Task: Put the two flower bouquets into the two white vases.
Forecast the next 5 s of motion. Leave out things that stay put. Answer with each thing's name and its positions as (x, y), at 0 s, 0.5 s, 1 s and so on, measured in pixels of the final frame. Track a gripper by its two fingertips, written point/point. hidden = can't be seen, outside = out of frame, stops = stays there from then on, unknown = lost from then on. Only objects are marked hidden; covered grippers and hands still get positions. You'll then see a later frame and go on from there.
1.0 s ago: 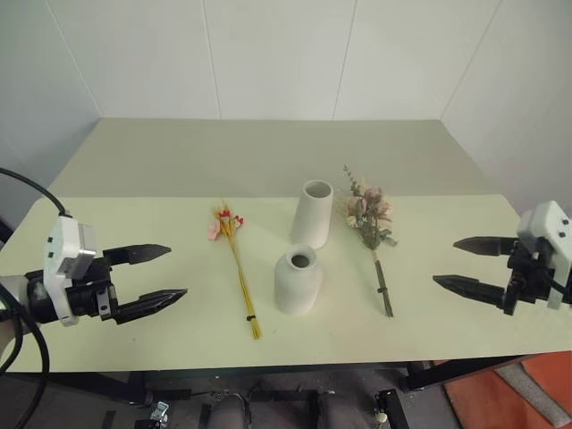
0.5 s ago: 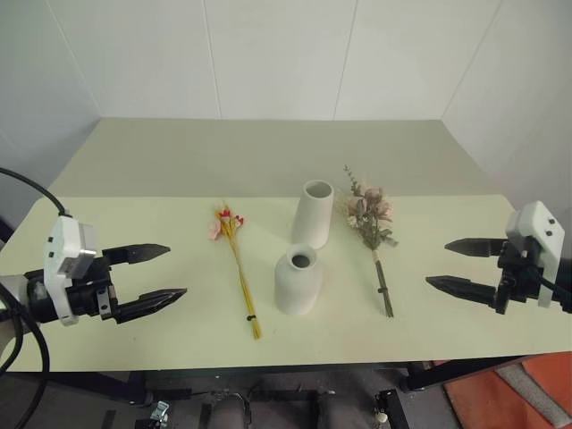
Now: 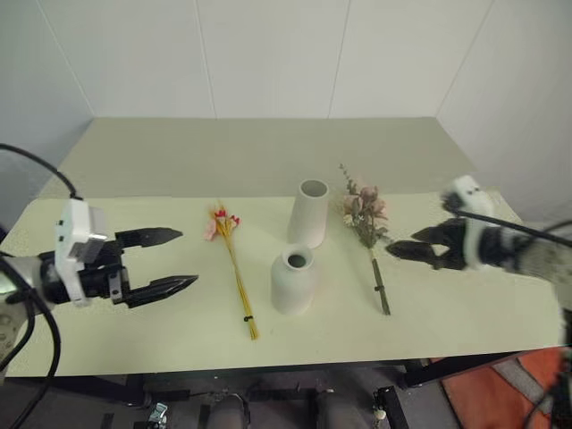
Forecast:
pink rose bouquet: (367, 231) (372, 231) (380, 179) (375, 29) (322, 55) (316, 97) (307, 127) (309, 129) (309, 131) (318, 131) (318, 131)
yellow bouquet with red flowers: (233, 261) (237, 261) (235, 261) (228, 262) (230, 262) (230, 262) (232, 261) (234, 261) (220, 257) (211, 160) (287, 108)
left gripper: (183, 233)/(198, 277) (188, 236)/(204, 278) (182, 233)/(199, 277) (182, 225)/(198, 267) (180, 231)/(197, 273) (177, 230)/(194, 273) (189, 244)/(210, 278) (243, 265)/(254, 273) (224, 254)/(228, 259) (210, 175)/(214, 179) (292, 129)/(296, 133)
right gripper: (410, 236)/(385, 248) (374, 250)/(364, 257) (379, 208)/(374, 213) (357, 69)/(352, 72) (310, 97)/(305, 100) (307, 145)/(301, 147) (350, 171)/(318, 187) (381, 214)/(362, 248) (405, 232)/(399, 273) (416, 236)/(412, 276) (419, 238)/(414, 280)

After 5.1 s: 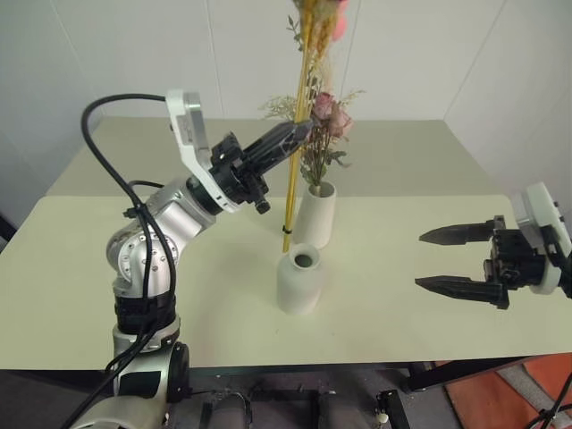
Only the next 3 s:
yellow bouquet with red flowers: (303, 98) (317, 100) (331, 104) (342, 131) (344, 207) (348, 215) (346, 215)
left gripper: (310, 121)/(314, 124) (322, 127)/(326, 130) (334, 132)/(338, 136) (341, 146)/(346, 153) (278, 191)/(288, 214) (184, 214)/(199, 251) (166, 218)/(181, 256)
right gripper: (419, 239)/(415, 281) (418, 240)/(413, 283) (416, 239)/(410, 282) (415, 239)/(408, 282) (414, 239)/(407, 281) (411, 239)/(404, 279) (409, 240)/(402, 279)

